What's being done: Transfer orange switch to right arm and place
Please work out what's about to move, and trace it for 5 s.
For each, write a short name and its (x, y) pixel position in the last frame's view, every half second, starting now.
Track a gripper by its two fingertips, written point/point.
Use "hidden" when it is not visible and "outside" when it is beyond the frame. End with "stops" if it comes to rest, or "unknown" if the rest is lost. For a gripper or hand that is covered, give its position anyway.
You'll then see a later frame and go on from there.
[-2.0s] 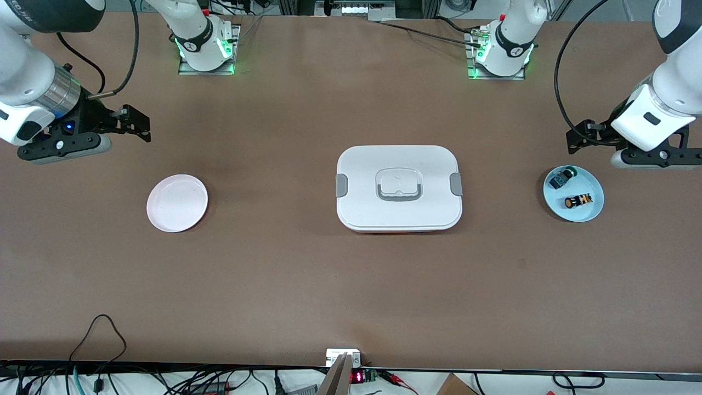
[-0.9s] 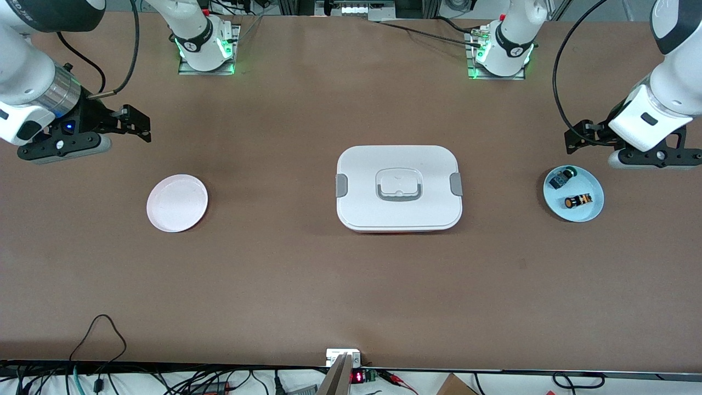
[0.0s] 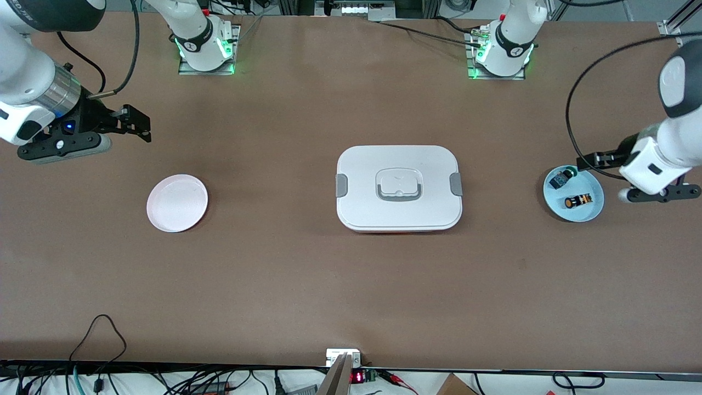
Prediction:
orange and black switch: (578, 201) (578, 201) (578, 201) (578, 201) (578, 201) (578, 201) (577, 200) (572, 195) (567, 189) (541, 184) (492, 179)
robot's left gripper: (578, 167)/(618, 164) (592, 189)/(625, 183) (581, 202)/(610, 196) (571, 202)/(599, 197) (567, 205)/(595, 200) (569, 205)/(589, 201) (570, 204)/(591, 200) (582, 195)/(605, 193) (568, 188)/(587, 194) (543, 177)/(551, 196) (495, 163)/(490, 190)
robot's right gripper: (105, 147)/(147, 139) (106, 147)/(148, 138) (106, 147)/(148, 138) (106, 147)/(148, 138) (106, 147)/(148, 138) (106, 147)/(148, 138) (106, 147)/(148, 138) (106, 147)/(148, 139) (105, 149)/(148, 140) (118, 155)/(159, 145) (173, 148)/(206, 131)

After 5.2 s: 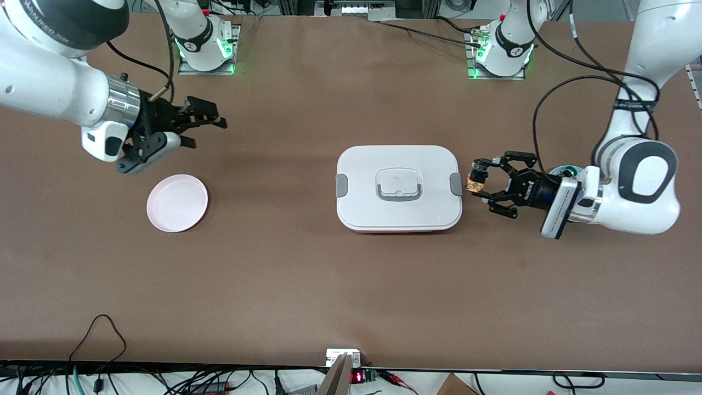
orange and black switch: (477, 178) (443, 175) (409, 172) (385, 170) (380, 171) (374, 172) (374, 172) (373, 170) (371, 170) (360, 170) (349, 170)
robot's left gripper: (479, 162)/(472, 190) (446, 155)/(436, 185) (400, 152)/(392, 183) (382, 151)/(375, 183) (376, 152)/(370, 184) (376, 152)/(370, 184) (376, 152)/(369, 184) (374, 150)/(368, 182) (374, 150)/(368, 182) (378, 144)/(369, 186) (384, 140)/(374, 182)
robot's right gripper: (194, 144)/(223, 125) (263, 145)/(276, 137) (329, 154)/(340, 150) (359, 159)/(370, 160) (369, 167)/(378, 169) (372, 170)/(380, 173) (374, 174)/(380, 177) stops

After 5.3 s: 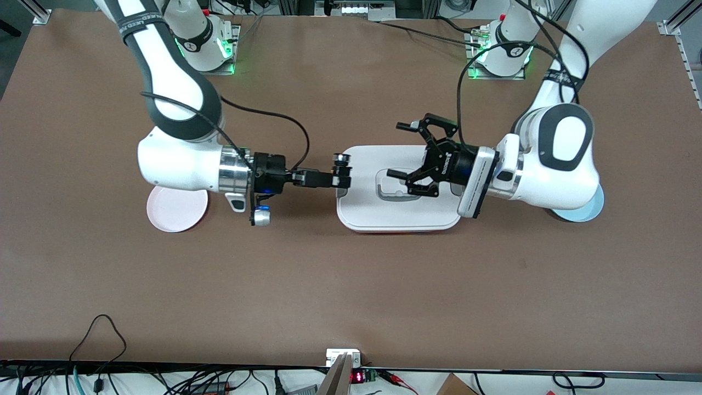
orange and black switch: (342, 170) (286, 164) (234, 164) (201, 181) (185, 191) (185, 192) (185, 192) (185, 195) (183, 199) stops
robot's left gripper: (396, 127)/(386, 170) (410, 105)/(410, 144) (461, 112)/(484, 140) (510, 141)/(549, 150) (538, 171)/(581, 173) (578, 155)/(622, 152) stops
robot's right gripper: (348, 180)/(352, 181) (300, 172)/(307, 169) (227, 176)/(237, 172) (175, 195)/(186, 189) (182, 206)/(193, 201) (178, 205)/(188, 201) (177, 204)/(187, 201) (180, 207)/(189, 204) (156, 215)/(183, 206) (138, 179)/(173, 167) (88, 136)/(130, 124)

